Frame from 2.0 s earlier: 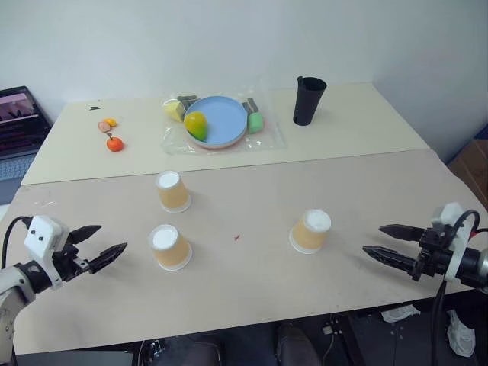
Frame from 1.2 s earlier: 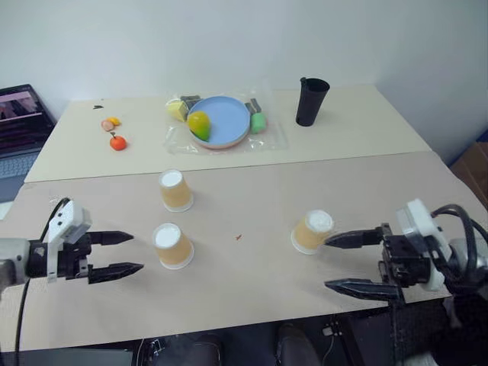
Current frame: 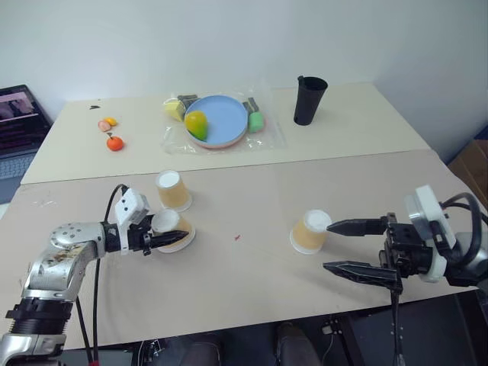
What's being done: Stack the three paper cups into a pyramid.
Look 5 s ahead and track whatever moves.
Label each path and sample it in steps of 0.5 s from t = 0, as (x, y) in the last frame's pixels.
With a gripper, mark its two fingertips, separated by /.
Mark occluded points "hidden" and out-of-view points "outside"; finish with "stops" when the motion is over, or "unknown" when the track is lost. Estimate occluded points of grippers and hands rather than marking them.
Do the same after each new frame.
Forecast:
tan paper cup: (173, 231) (218, 220) (246, 221) (243, 224) stops
tan paper cup: (175, 191) (180, 191) (190, 182) (190, 182) (190, 182) (194, 181) (196, 179) (199, 176) (201, 172) (210, 173) (208, 183)
left gripper: (174, 217)/(189, 233) (219, 204)/(233, 225) (248, 206)/(260, 227) (247, 201)/(257, 226) (201, 189)/(219, 211) (175, 174)/(199, 191) (182, 166)/(207, 181) (189, 160)/(212, 175) (195, 154)/(217, 169) (203, 156)/(222, 166) (200, 160)/(217, 177)
right gripper: (326, 229)/(323, 265) (323, 223)/(320, 262) (327, 227)/(321, 263) (327, 228)/(320, 265) (340, 185)/(326, 217) (329, 187)/(316, 217) (332, 191)/(318, 223) (335, 193)/(320, 223) (339, 195)/(323, 224) (344, 194)/(327, 222) (347, 193)/(330, 220)

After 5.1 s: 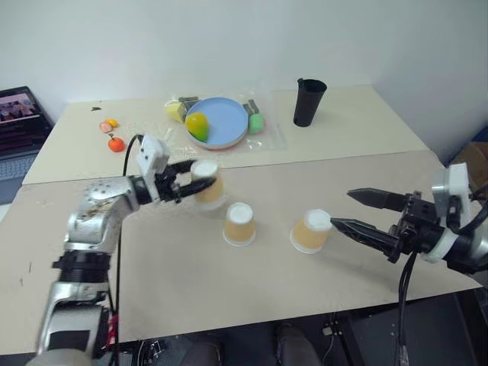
tan paper cup: (207, 185) (211, 213) (214, 217) (208, 220) (207, 220) (207, 220) (207, 220) (207, 220) (205, 220) (202, 220) (200, 220)
tan paper cup: (311, 232) (313, 233) (313, 233) (313, 232) (312, 232) (309, 230) (310, 230) (308, 229) (303, 213) (279, 151) (243, 163)
left gripper: (200, 160)/(217, 179) (210, 188)/(223, 211) (215, 191)/(227, 217) (214, 174)/(229, 201) (192, 131)/(207, 163) (206, 186)/(209, 232) (217, 207)/(219, 250) (212, 210)/(216, 250) (198, 196)/(207, 236) (169, 194)/(184, 226) (176, 199)/(192, 230)
right gripper: (347, 193)/(330, 220) (346, 193)/(329, 220) (347, 193)/(330, 219) (350, 193)/(334, 219) (360, 214)/(344, 236) (347, 231)/(330, 254) (330, 219)/(312, 242) (318, 207)/(301, 230) (311, 191)/(296, 211) (284, 123)/(269, 151) (249, 132)/(232, 158)

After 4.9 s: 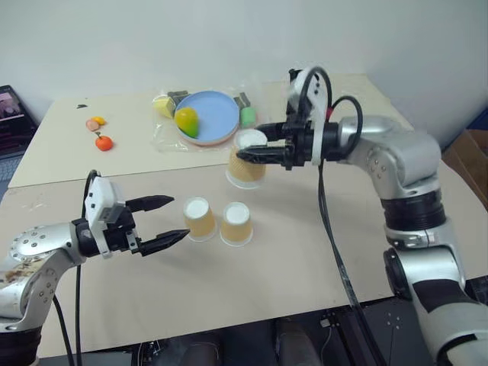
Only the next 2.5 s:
tan paper cup: (247, 159) (220, 186) (211, 188) (213, 192) (215, 196) (216, 197)
left gripper: (175, 199)/(191, 230) (184, 198)/(199, 230) (183, 199)/(197, 230) (174, 189)/(191, 218) (165, 179)/(185, 205) (144, 167)/(169, 188)
right gripper: (253, 128)/(236, 154) (221, 157)/(207, 183) (211, 159)/(196, 186) (235, 153)/(221, 178) (259, 147)/(246, 171) (298, 148)/(283, 168)

